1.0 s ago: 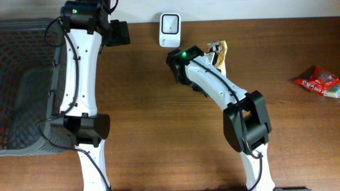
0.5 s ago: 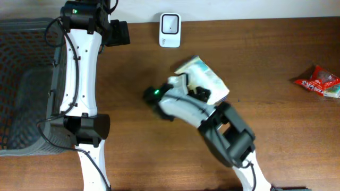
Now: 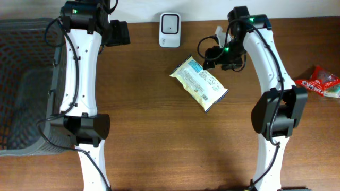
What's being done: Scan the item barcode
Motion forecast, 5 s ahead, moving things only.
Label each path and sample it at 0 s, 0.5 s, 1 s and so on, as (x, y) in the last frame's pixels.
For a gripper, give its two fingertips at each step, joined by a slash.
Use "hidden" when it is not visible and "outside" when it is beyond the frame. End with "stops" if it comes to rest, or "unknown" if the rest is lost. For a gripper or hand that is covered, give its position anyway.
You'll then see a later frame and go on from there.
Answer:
yellow snack bag: (200, 83) (199, 84) (182, 74) (199, 90) (191, 59) (212, 40) (254, 36) (303, 58) (306, 59) (309, 60) (311, 61)
robot's right gripper: (203, 68)/(220, 67) (176, 86)/(194, 76) (175, 63)/(175, 63) (222, 74)/(240, 79) (202, 92)/(202, 92) (177, 17)/(177, 17) (176, 8)/(176, 8) (317, 51)/(334, 65) (270, 60)/(301, 73) (255, 129)/(285, 139) (236, 115)/(266, 109)

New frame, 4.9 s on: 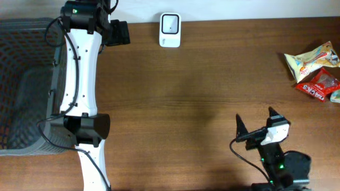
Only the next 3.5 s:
robot's left gripper: (93, 42)/(122, 37) (93, 42)/(122, 37) (93, 42)/(122, 37) (106, 45)/(137, 45) (91, 120)/(121, 120) (80, 122)/(109, 118) stops

